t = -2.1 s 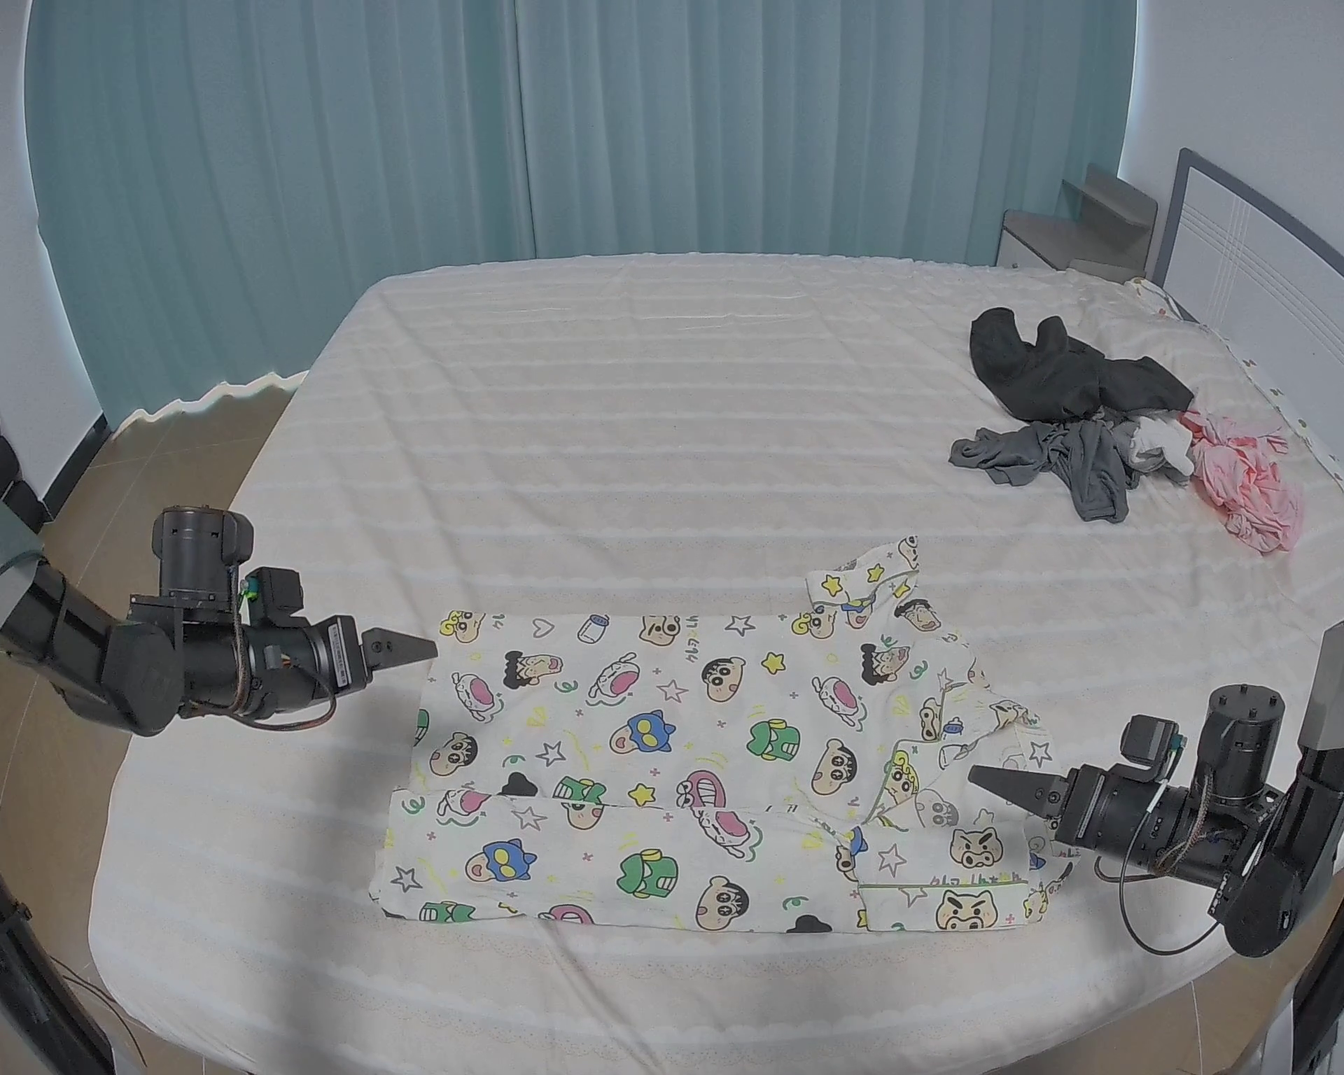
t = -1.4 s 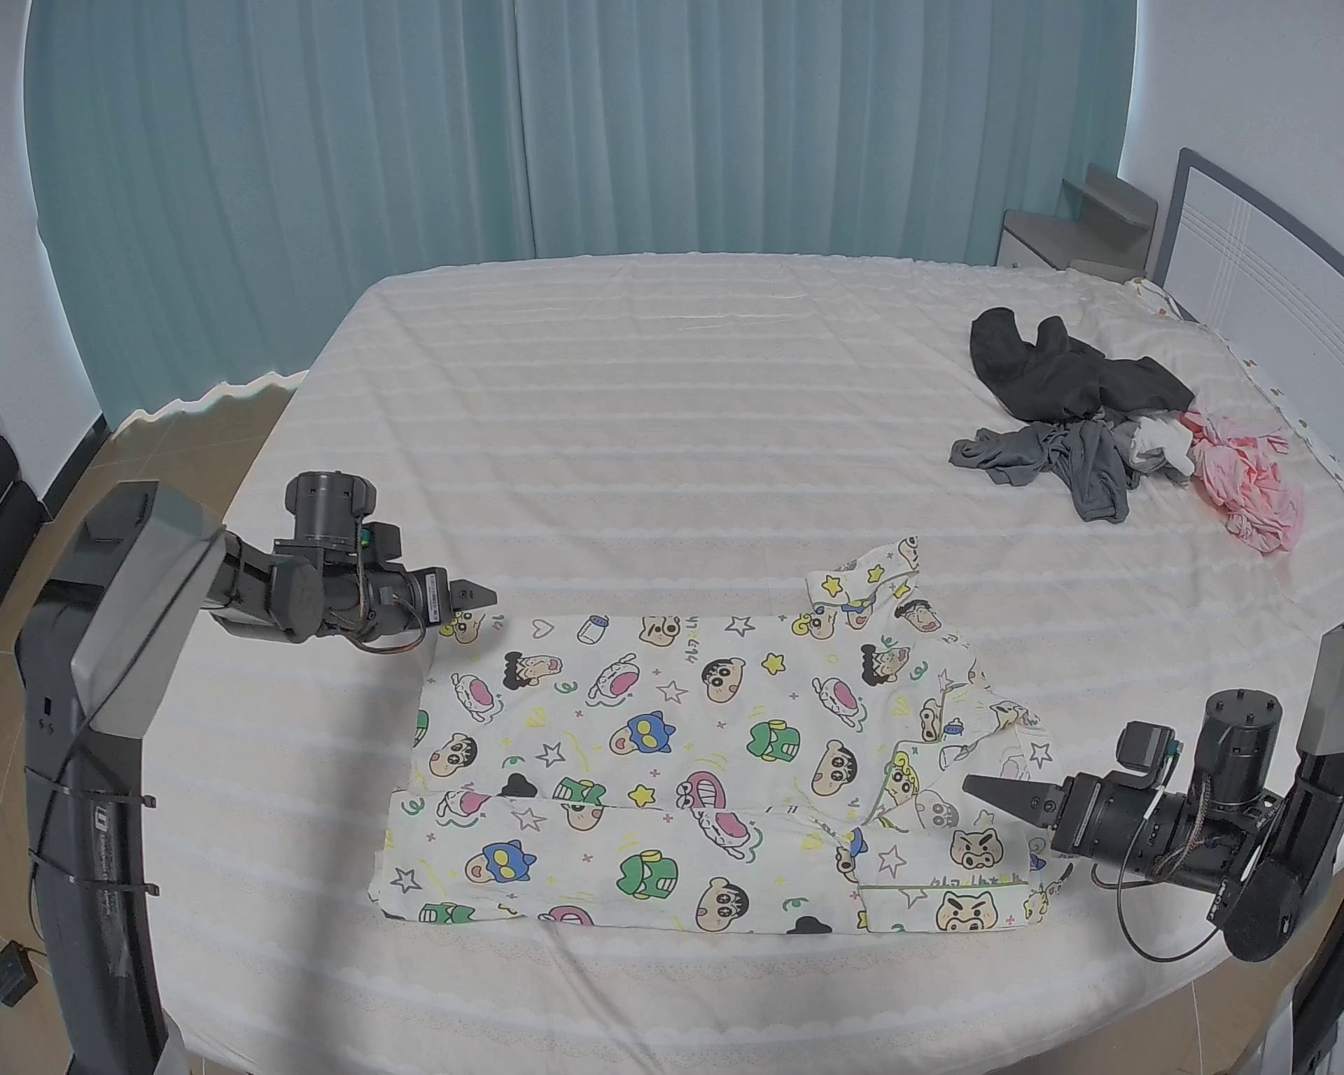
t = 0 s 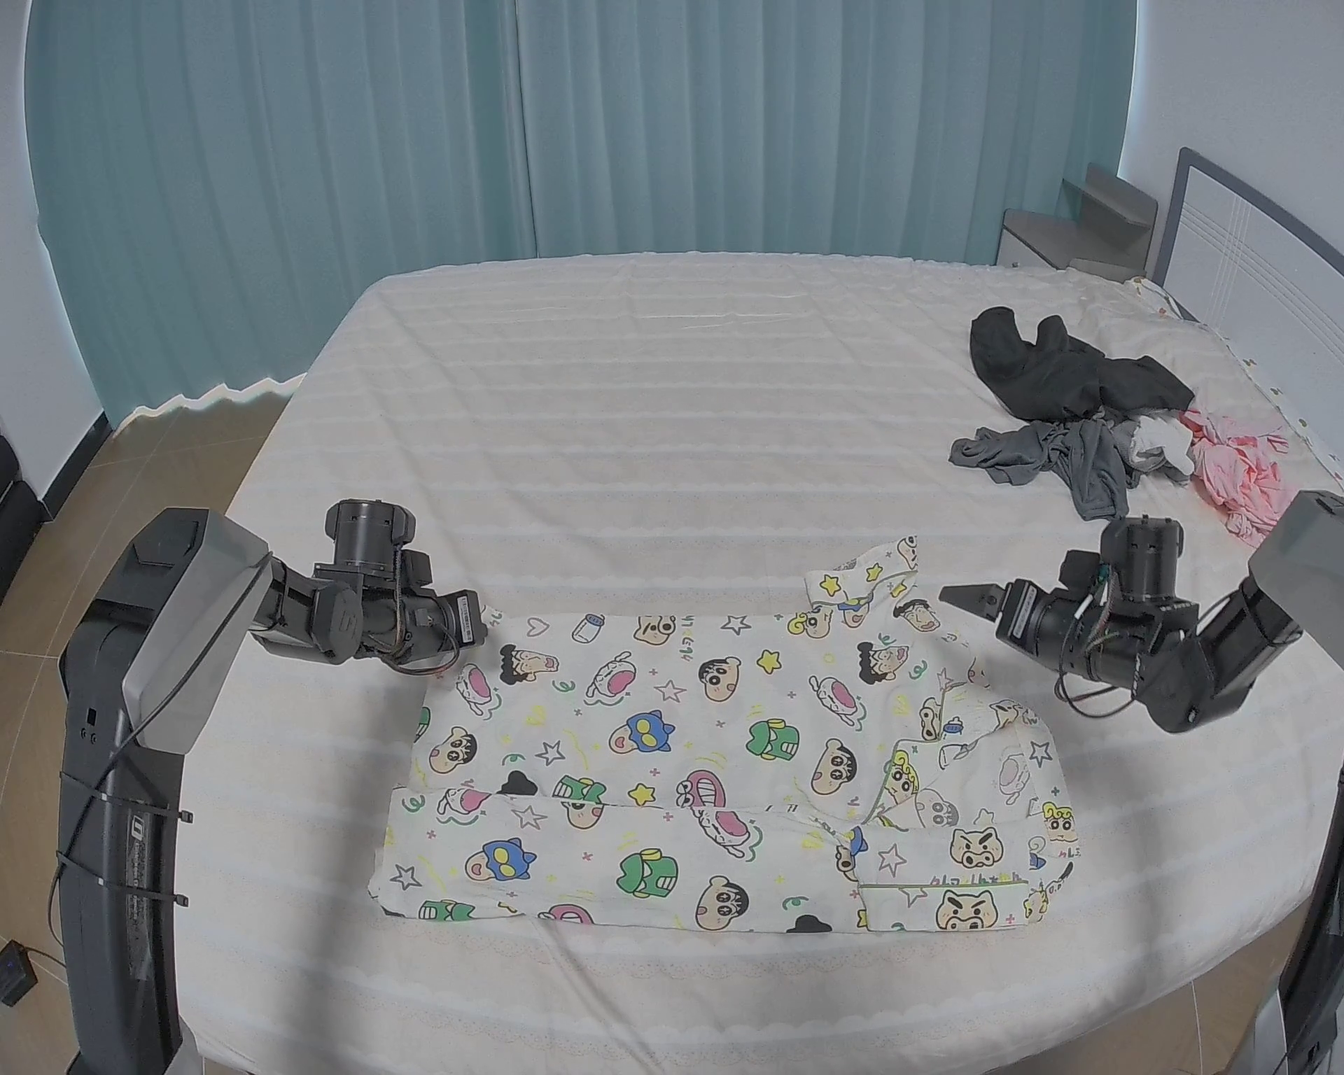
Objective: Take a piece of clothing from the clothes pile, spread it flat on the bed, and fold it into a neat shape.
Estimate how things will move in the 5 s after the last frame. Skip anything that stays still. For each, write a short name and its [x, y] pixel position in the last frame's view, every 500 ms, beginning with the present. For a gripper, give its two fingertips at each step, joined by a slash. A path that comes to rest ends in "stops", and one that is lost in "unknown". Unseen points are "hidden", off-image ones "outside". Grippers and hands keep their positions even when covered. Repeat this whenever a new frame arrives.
robot's left gripper: [471, 625]/[474, 624] [438, 601]/[442, 600] [438, 601]/[441, 600] [433, 603]/[436, 602] [427, 592]/[431, 591] [427, 585]/[431, 584] [432, 589]/[435, 588] [438, 590]/[442, 589] [435, 590]/[439, 589] [428, 577]/[431, 576] [423, 579]/[427, 578]
robot's right gripper: [942, 585]/[999, 620] [905, 584]/[969, 613] [862, 604]/[920, 627] [894, 595]/[897, 597] [921, 556]/[924, 558] [929, 567]/[935, 572] [875, 567]/[934, 599] [862, 596]/[878, 602] [891, 592]/[894, 593] [927, 587]/[930, 589] [920, 596]/[923, 598]

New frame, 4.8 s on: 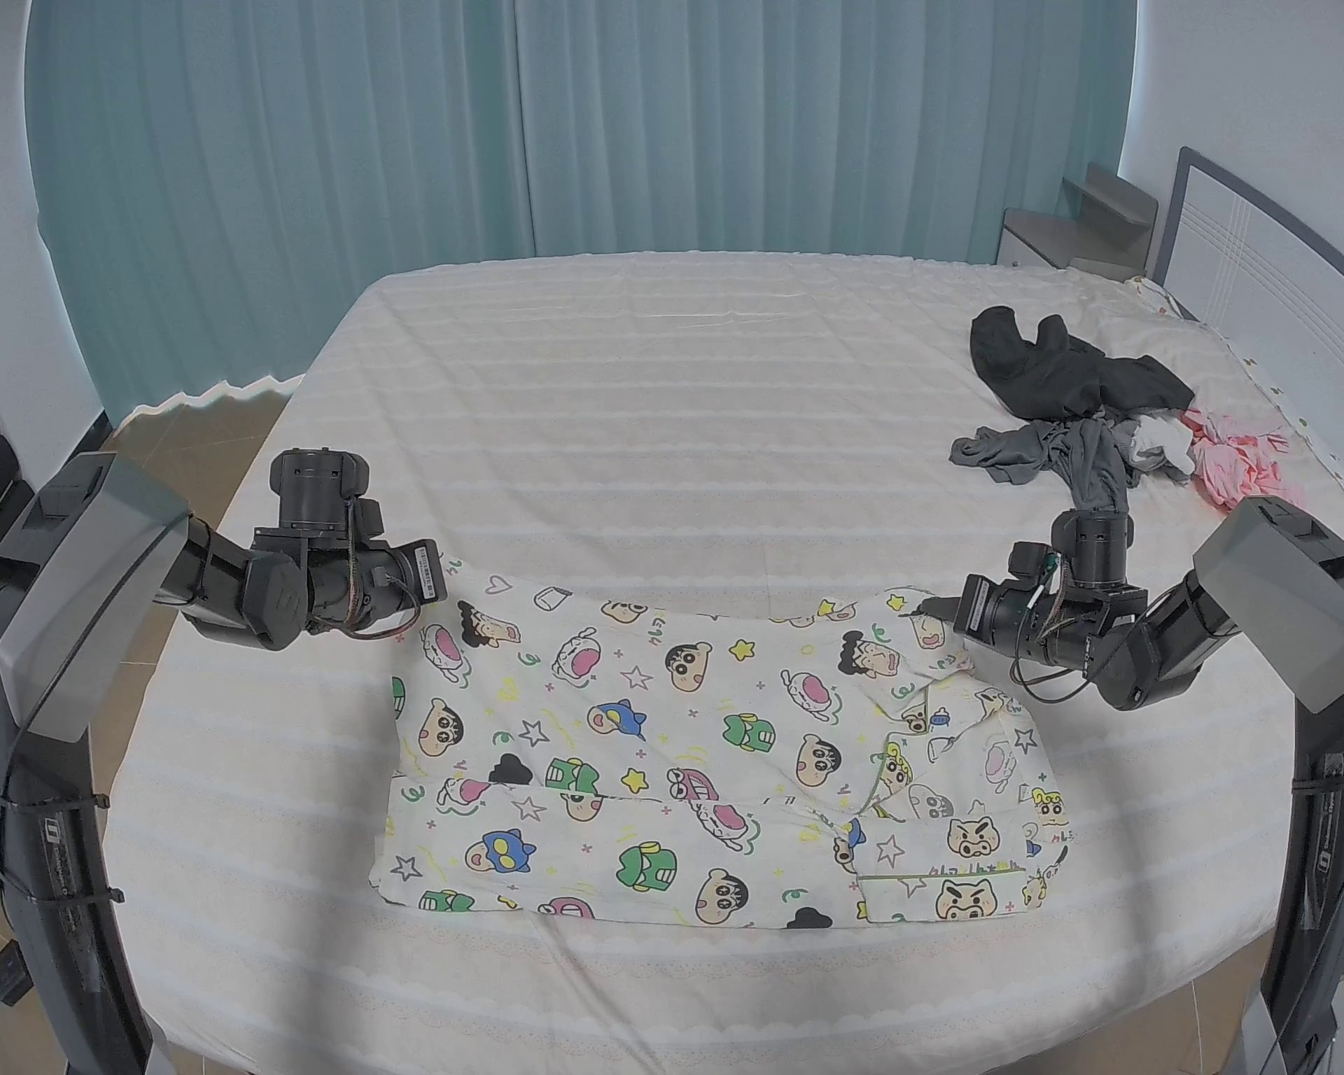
white cartoon-print shirt: [712, 756] [712, 764] [712, 789] [718, 810] stops
robot's left gripper: [425, 574]/[429, 573] [420, 588]/[424, 587] [414, 632]/[417, 632] [419, 713]/[422, 713] [412, 755]/[441, 754] [378, 773]/[452, 750] [370, 806]/[402, 725] [372, 885]/[386, 799] [379, 908]/[393, 827] stops
robot's right gripper: [922, 595]/[925, 597] [937, 614]/[939, 616] [967, 695]/[969, 695] [967, 782]/[969, 782] [968, 804]/[973, 804] [983, 788]/[1030, 794] [1018, 679]/[1059, 713] [911, 680]/[955, 728] [936, 675]/[974, 724] [940, 690]/[977, 737] [890, 656]/[932, 703]

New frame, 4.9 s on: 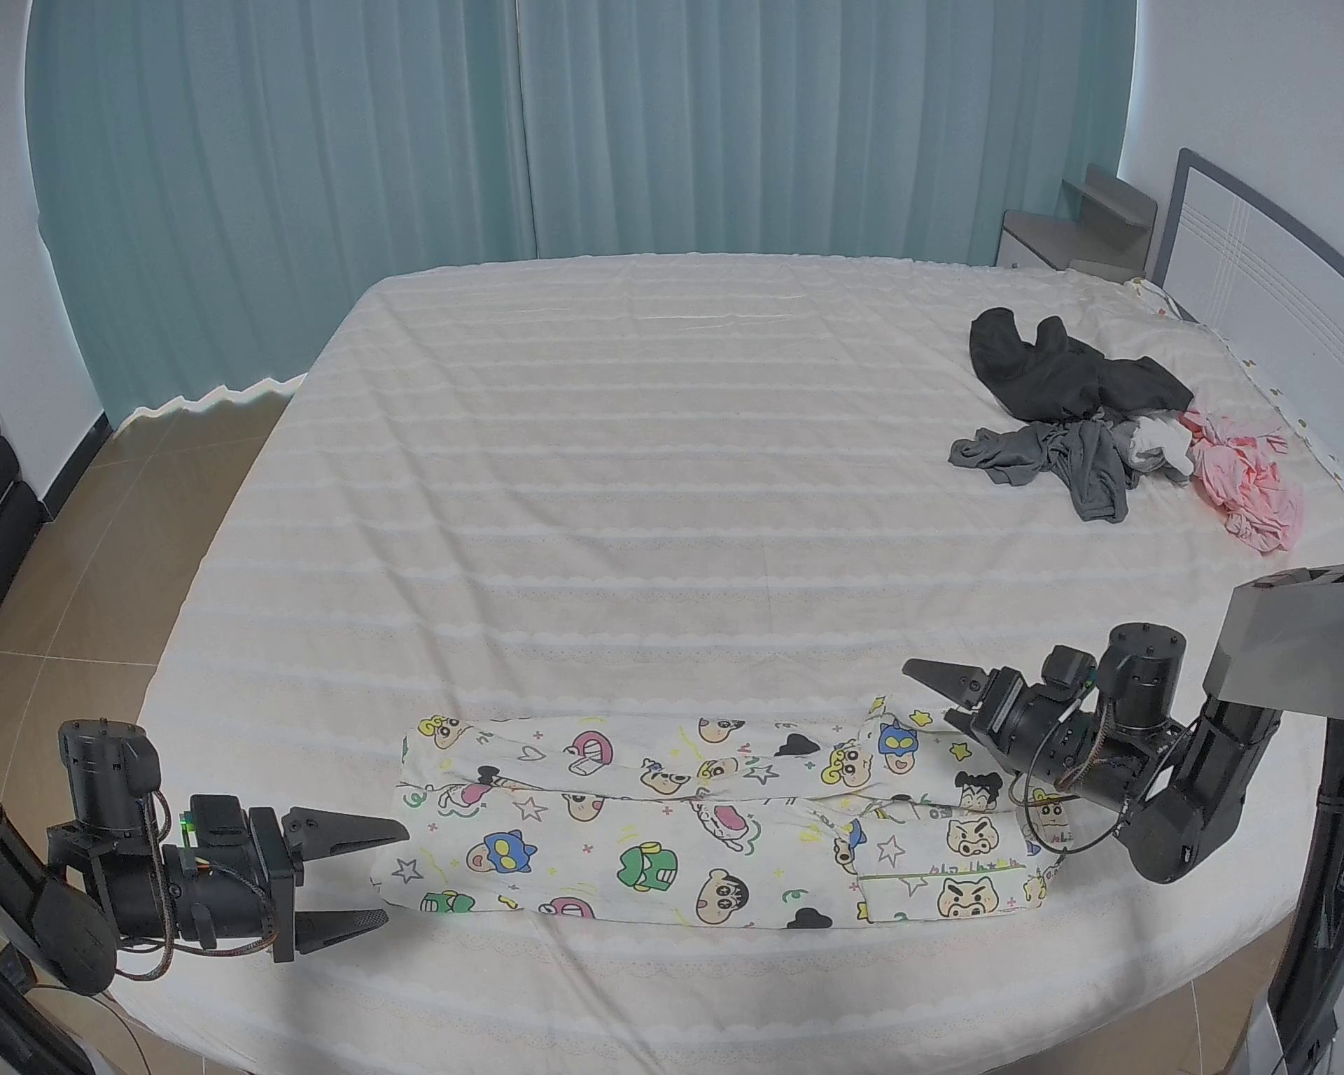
robot's left gripper: [381, 912]/[395, 831] [381, 912]/[397, 834] [382, 914]/[399, 836] [383, 915]/[400, 837] [347, 829]/[376, 751] [351, 728]/[418, 673] [398, 729]/[473, 692] [421, 753]/[445, 743] [404, 772]/[408, 771] [392, 779]/[415, 770] [357, 788]/[437, 771]
robot's right gripper: [909, 657]/[948, 704] [808, 673]/[859, 719] [781, 704]/[836, 744] [776, 718]/[833, 755] [809, 746]/[869, 776] [961, 742]/[1008, 780] [988, 732]/[1031, 775] stops

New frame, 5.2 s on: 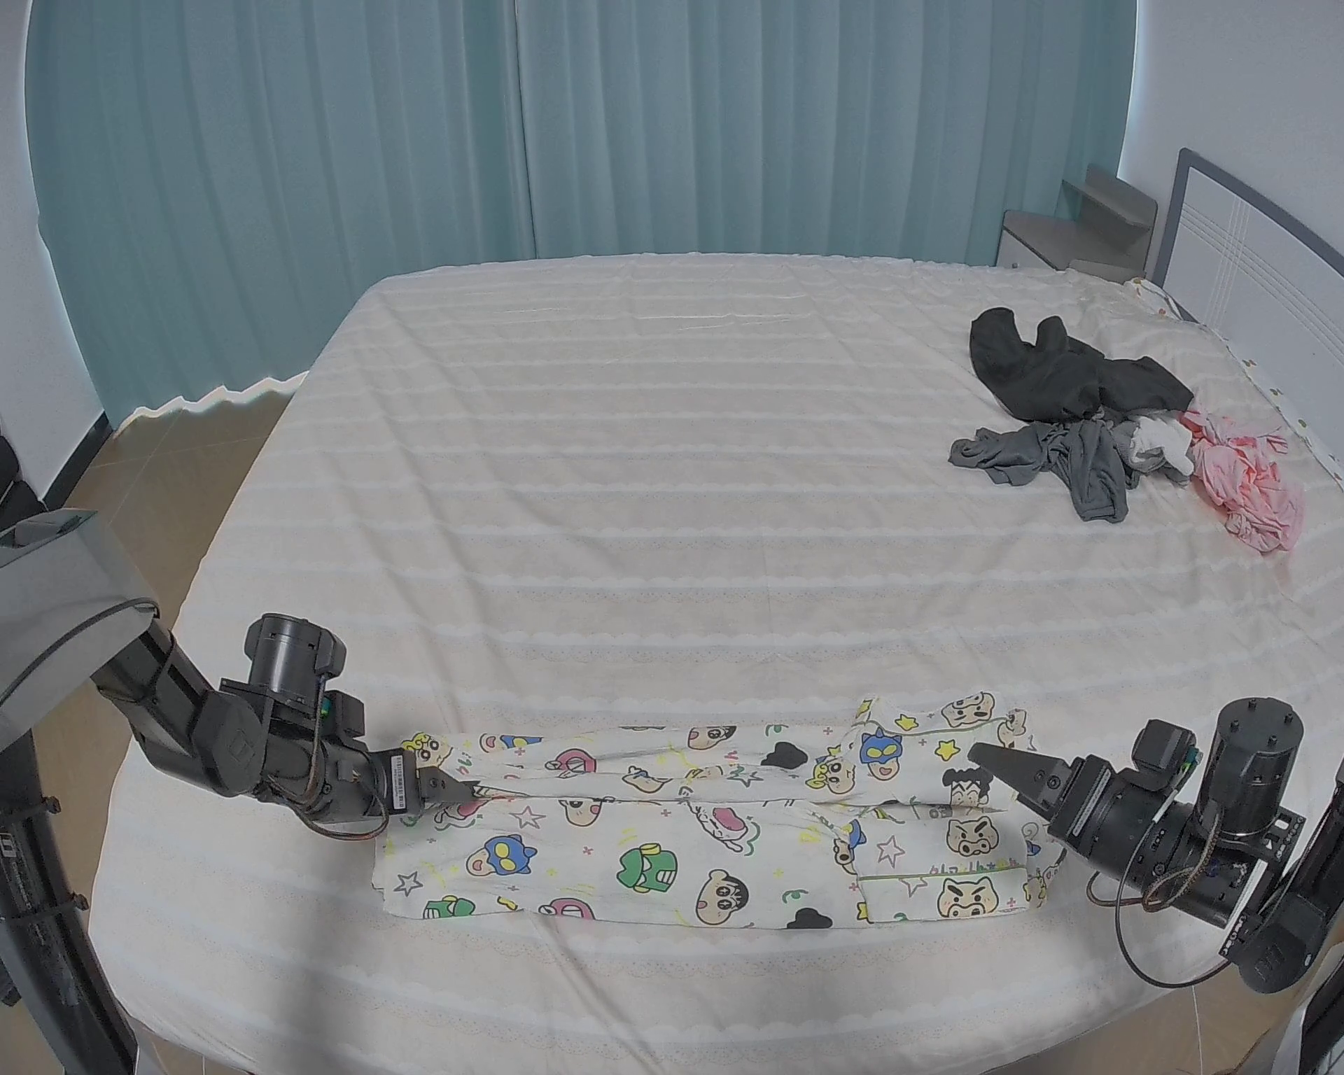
white cartoon-print shirt: [720, 821] [720, 821] [712, 819] [673, 810] [609, 799] [598, 795] [586, 791] [593, 789] [632, 796] [647, 800] [651, 806]
robot's left gripper: [376, 802]/[459, 790] [419, 802]/[480, 798] [441, 805]/[447, 805] [374, 762]/[379, 761] [285, 740]/[289, 739] [191, 706]/[195, 704] [284, 679]/[289, 675] [486, 678]/[493, 675] [634, 700]/[641, 697] [652, 721]/[736, 676] [593, 732]/[709, 666]

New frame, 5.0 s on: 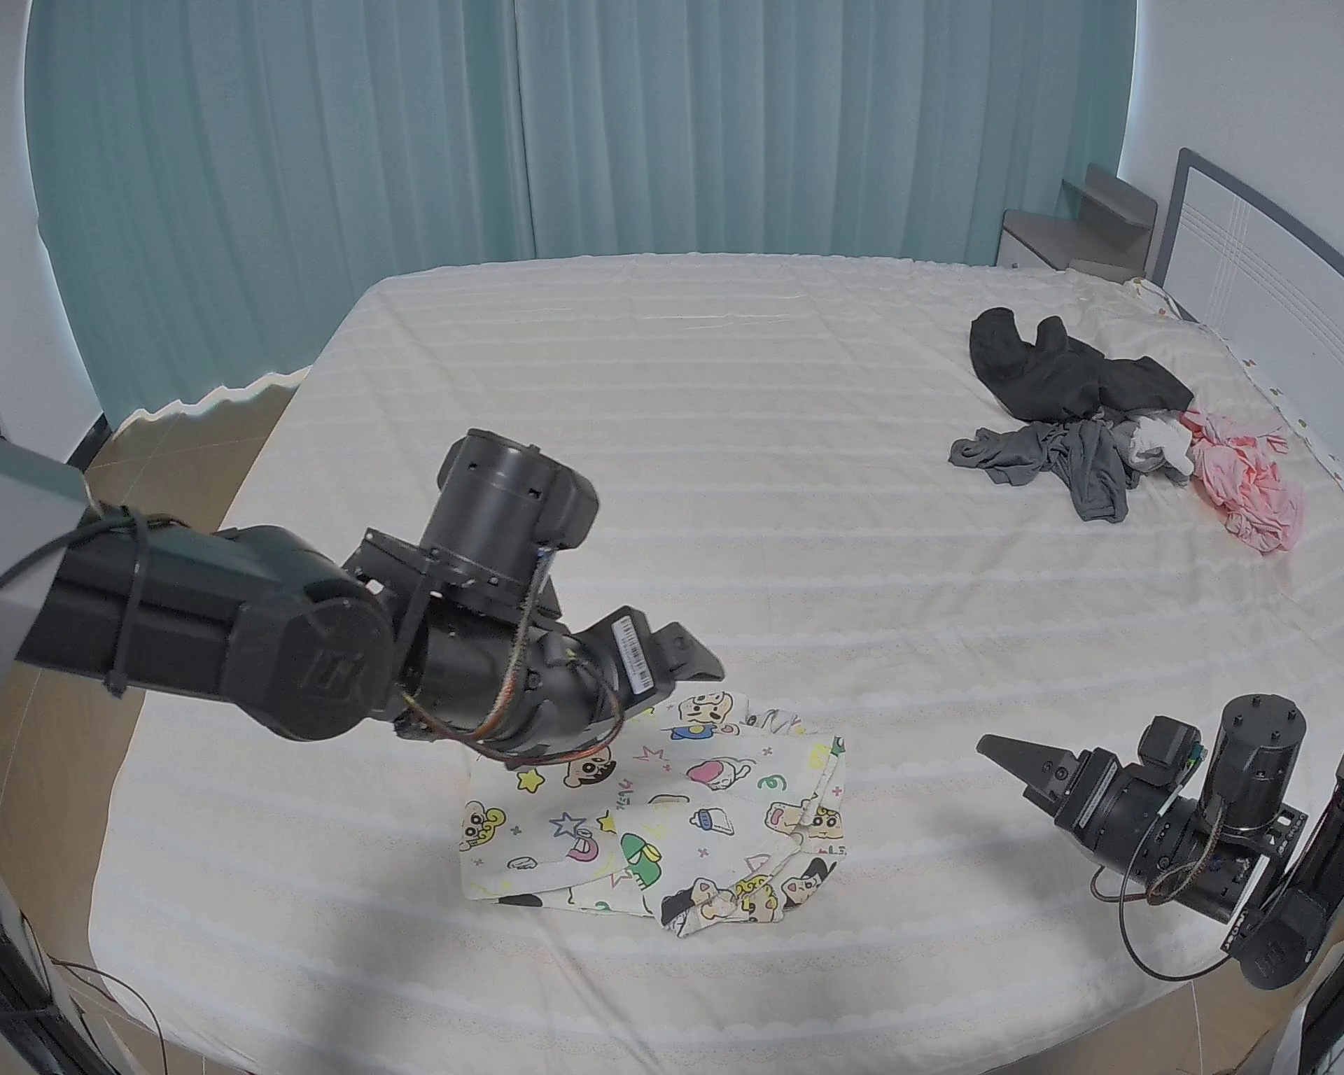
white cartoon-print shirt: [651, 806] [651, 806] [654, 806] [673, 807] [707, 814] [741, 820] stops
robot's left gripper: [593, 732]/[709, 666] [480, 796]/[581, 730] [434, 811]/[510, 744] [418, 821]/[486, 751] [456, 863]/[515, 798] [435, 886]/[459, 820] [430, 890]/[454, 822] stops
robot's right gripper: [988, 731]/[1030, 778] [987, 733]/[1030, 779] [974, 747]/[1019, 792] [872, 775]/[925, 805] [796, 865]/[863, 882] [746, 882]/[818, 894] [721, 877]/[796, 889] [761, 870]/[776, 873] [808, 873]/[811, 873] [875, 889]/[877, 890] [912, 870]/[914, 871]

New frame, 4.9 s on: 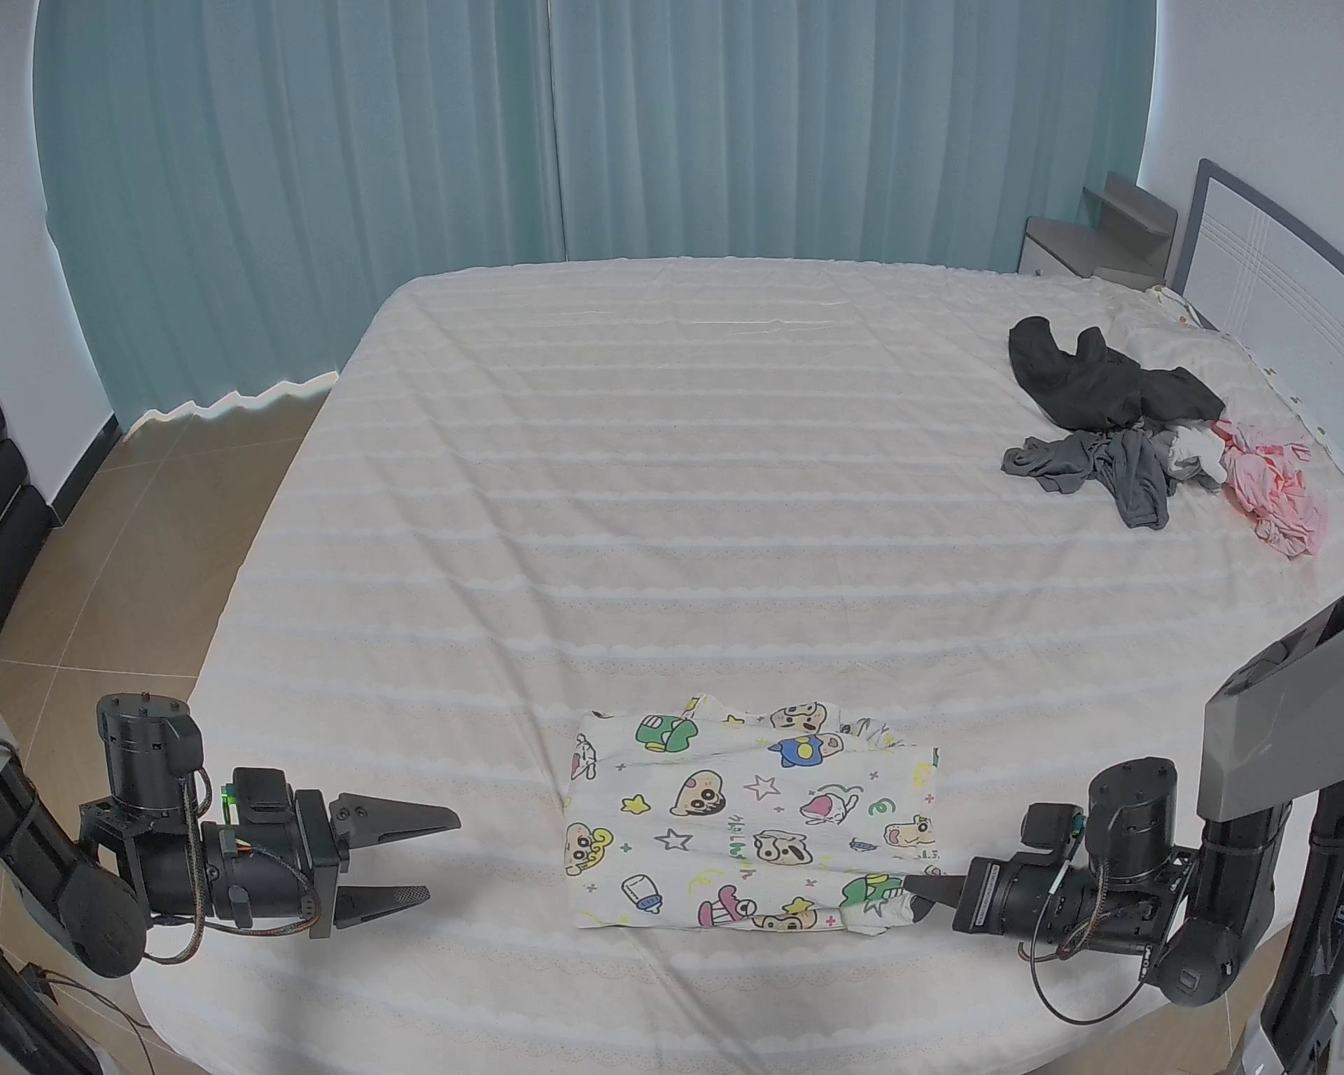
robot's right gripper: [907, 870]/[910, 871] [905, 889]/[913, 889] [914, 829]/[974, 842] [889, 716]/[950, 745] [878, 717]/[938, 745] [870, 742]/[932, 768] [874, 738]/[888, 745] [885, 707]/[888, 709] [879, 679]/[882, 681] [864, 693]/[925, 729] [850, 793]/[914, 821]

